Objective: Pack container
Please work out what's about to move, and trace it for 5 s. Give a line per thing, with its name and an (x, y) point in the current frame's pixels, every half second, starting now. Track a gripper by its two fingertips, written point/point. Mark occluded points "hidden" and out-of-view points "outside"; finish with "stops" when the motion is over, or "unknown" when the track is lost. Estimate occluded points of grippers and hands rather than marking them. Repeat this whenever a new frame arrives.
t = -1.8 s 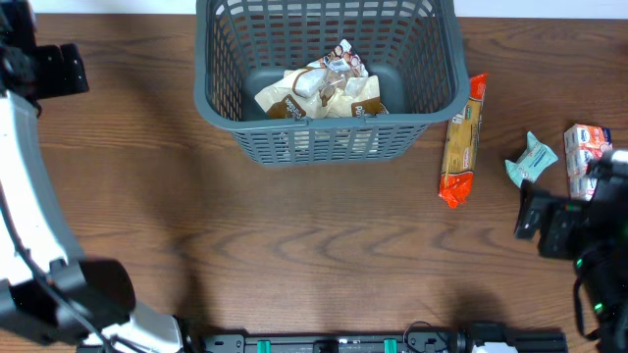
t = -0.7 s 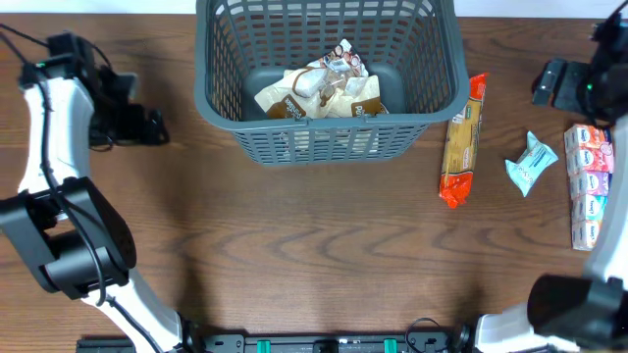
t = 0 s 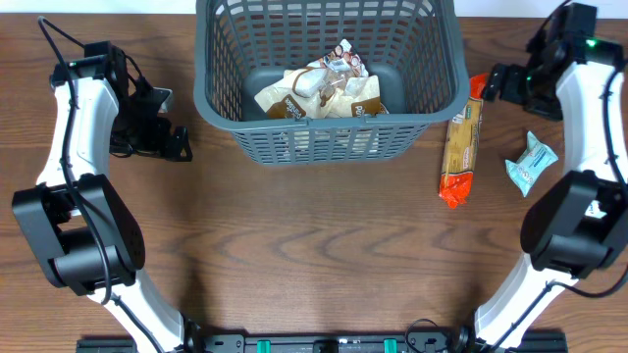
orange spaghetti packet: (462, 139) (462, 139) (462, 139) (464, 139) (469, 136) hidden hidden hidden (339, 83) (341, 104) (339, 125)
cream and brown snack bag: (320, 90) (320, 90) (320, 90) (320, 90) (320, 90) (320, 90) (320, 90) (320, 90) (320, 90) (315, 88) (307, 85)
robot's right gripper: (487, 95)/(533, 109) (454, 106)/(497, 117) (441, 132)/(482, 143) (451, 144)/(464, 148) (479, 133)/(483, 134) (563, 35)/(568, 37) outside (341, 30)/(341, 25) (341, 90)/(341, 86) (337, 77)/(339, 52) outside

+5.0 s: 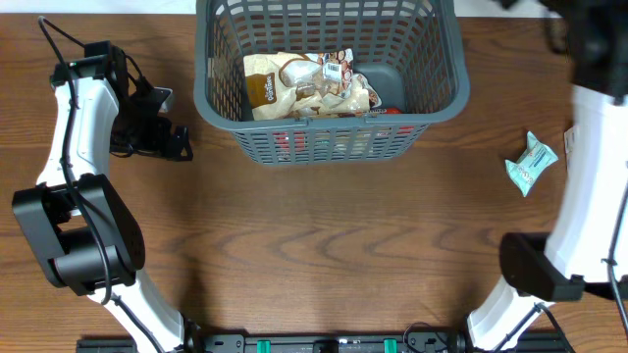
small teal packet: (531, 163) (531, 163) (531, 163) (531, 163) (529, 162) (529, 146) (501, 66) (411, 36) (352, 80) (352, 101) (357, 98)
robot's right gripper: outside (602, 56)/outside (551, 110)/(573, 132) (527, 145)/(548, 167) (517, 158)/(537, 179) (522, 165)/(522, 165) (534, 33)/(534, 33) (402, 53)/(402, 53) (364, 99)/(365, 93) (360, 96)/(365, 73) (464, 9)/outside

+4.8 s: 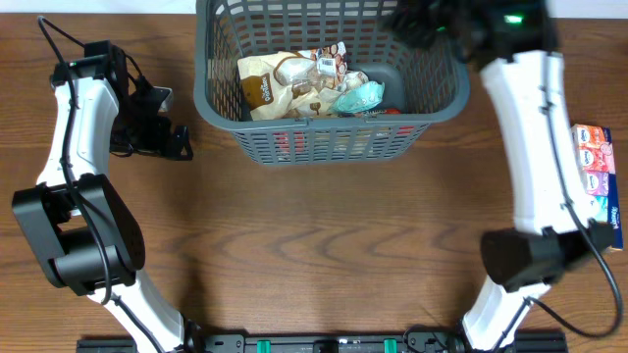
multicolour tissue multipack: (593, 187) (593, 187) (593, 187) (593, 187) (589, 187) (583, 184) (574, 149) (546, 39) (421, 31) (346, 74) (339, 98)
robot's right gripper: (390, 13)/outside (553, 55)/(596, 59) outside outside (576, 177)/(618, 183) (568, 180)/(587, 183) (560, 150)/(565, 151) outside (368, 10)/(372, 3) (332, 94)/(336, 75) (345, 63)/(355, 31)

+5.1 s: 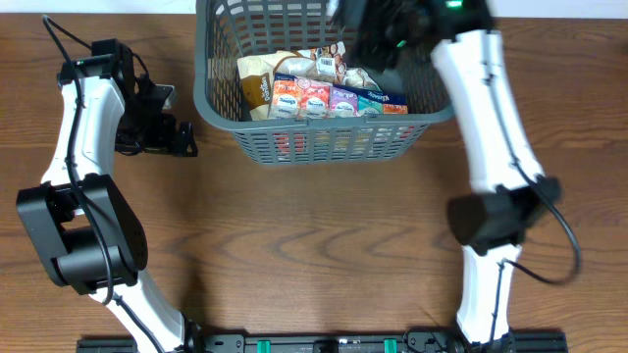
robot's left gripper: (144, 150)/(189, 154) (136, 150)/(181, 158) (146, 139)/(193, 150) (149, 146)/(199, 157) (162, 166)/(214, 179) (158, 192)/(212, 203) stops
robot's right gripper: (354, 43)/(368, 8) (530, 14)/outside (554, 66)/(615, 68) (511, 127)/(560, 132) (483, 183)/(532, 186) (476, 191)/(525, 193) (473, 191)/(522, 193) (488, 197)/(541, 200) (445, 189)/(500, 174) (439, 201)/(494, 188) (454, 195)/(502, 194)

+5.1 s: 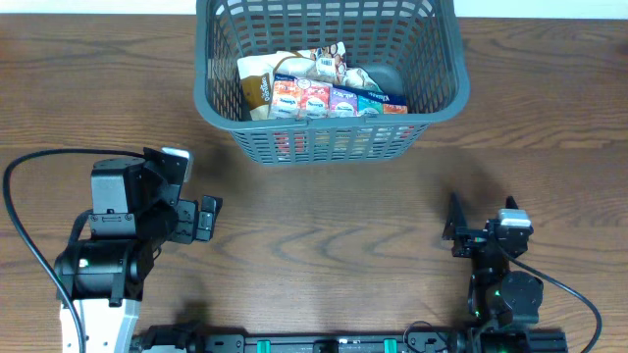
robot's left gripper: (159, 193)/(213, 203) (159, 193)/(213, 203) (159, 193)/(213, 203) (159, 193)/(213, 203) (159, 211)/(214, 222) (157, 197)/(214, 208) (146, 181)/(204, 185) (159, 196)/(213, 200) stops

